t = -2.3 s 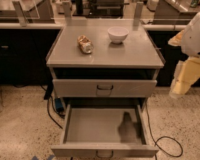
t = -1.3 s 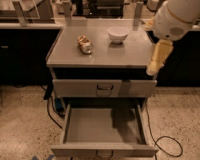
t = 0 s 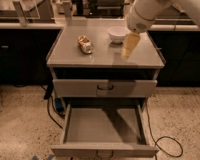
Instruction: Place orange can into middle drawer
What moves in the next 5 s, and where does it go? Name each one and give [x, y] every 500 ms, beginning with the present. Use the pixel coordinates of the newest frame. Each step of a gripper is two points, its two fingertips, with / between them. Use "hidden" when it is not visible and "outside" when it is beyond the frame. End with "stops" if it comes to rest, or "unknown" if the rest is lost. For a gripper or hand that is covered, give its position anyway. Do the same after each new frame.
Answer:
robot gripper: [124, 58]/[126, 19] [112, 51]/[118, 18] [112, 51]/[118, 18] [105, 48]/[110, 18] [102, 47]/[107, 18] [88, 45]/[93, 18] [85, 40]/[91, 15] [84, 40]/[90, 16] [77, 46]/[84, 22] [71, 51]/[79, 28] [72, 51]/[81, 27]

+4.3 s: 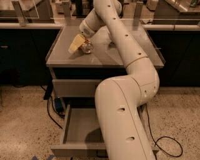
orange can: [85, 44] [85, 44] [85, 44] [85, 44] [85, 43] [84, 43] [83, 43] [83, 43] [85, 41] [89, 37] [95, 35]
robot gripper: [71, 51]/[79, 28] [72, 51]/[80, 27] [73, 51]/[82, 27] [72, 54]/[82, 31] [73, 54]/[83, 32] [74, 53]/[82, 34] [75, 51]/[82, 35] [76, 49]/[81, 37] [79, 45]/[83, 36] [83, 42]/[88, 33] [90, 39]/[94, 30]

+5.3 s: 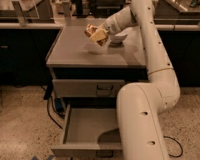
orange can: [97, 35] [107, 21] [115, 16] [119, 16] [118, 19] [115, 25] [114, 27] [115, 43] [122, 67] [125, 86] [121, 94]
robot gripper: [92, 40]/[96, 30] [100, 27]/[105, 16] [107, 21]/[112, 10] [111, 21]/[117, 10] [111, 24]/[116, 13] [105, 30]/[112, 19] [103, 32]/[110, 21] [105, 48]/[114, 36] [111, 70]/[123, 59] [113, 88]/[129, 78] [110, 98]/[126, 86]

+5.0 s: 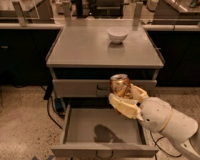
orange can: [121, 94] [112, 114] [108, 115] [107, 107] [107, 98] [103, 103] [100, 112] [100, 113] [101, 115] [101, 116] [101, 118]
robot gripper: [110, 98]/[126, 86] [102, 119]/[116, 106] [99, 121]/[112, 108] [98, 112]/[112, 101] [98, 104]/[111, 93] [95, 108]/[107, 97] [92, 117]/[104, 107] [93, 118]/[104, 108] [94, 119]/[104, 110] [94, 120]/[104, 111] [95, 121]/[103, 112]

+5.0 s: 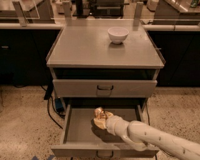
orange can: [101, 118] [101, 119] [102, 119] [104, 118] [106, 115] [109, 111] [108, 111] [108, 114] [107, 115] stops
robot gripper: [95, 121]/[103, 112] [94, 122]/[103, 114] [96, 122]/[105, 114] [98, 120]/[108, 113] [100, 118]/[109, 111] [103, 113]/[112, 108] [103, 112]/[112, 108] [103, 116]/[111, 111] [102, 117]/[110, 111] stops

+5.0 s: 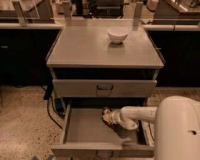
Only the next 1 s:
robot gripper: [103, 118]/[110, 112] [101, 119]/[110, 111] [97, 122]/[111, 109]

